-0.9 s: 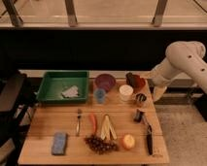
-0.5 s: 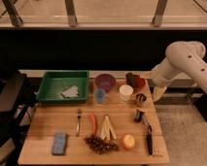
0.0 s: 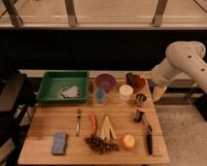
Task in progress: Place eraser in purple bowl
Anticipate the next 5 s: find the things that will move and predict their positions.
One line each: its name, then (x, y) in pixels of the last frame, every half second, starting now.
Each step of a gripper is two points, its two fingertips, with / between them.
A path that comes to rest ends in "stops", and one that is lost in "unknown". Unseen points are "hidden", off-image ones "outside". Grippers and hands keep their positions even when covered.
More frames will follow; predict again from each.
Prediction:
robot's right gripper: (155, 100)/(143, 79) (155, 100)/(143, 79) (155, 100)/(143, 79) (153, 97)/(146, 76) (147, 91)/(151, 73) (145, 86)/(150, 69) (145, 83)/(151, 66) (137, 79)/(146, 63) (131, 80)/(140, 64) (130, 80)/(139, 64) (128, 78)/(138, 64)

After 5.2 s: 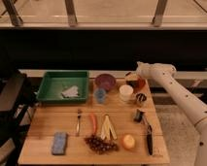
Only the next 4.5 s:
dark eraser: (132, 80) (132, 80) (132, 80) (132, 80) (131, 81) (131, 79) (124, 77) (115, 74) (106, 72) (103, 74)
robot's right gripper: (128, 78)/(139, 64) (128, 78)/(139, 66) (127, 80)/(139, 68) (126, 83)/(137, 71) (127, 80)/(132, 75) (129, 77)/(129, 76) (127, 71)/(128, 70) (116, 70)/(117, 69) (103, 70)/(104, 69) (98, 77)/(101, 69)

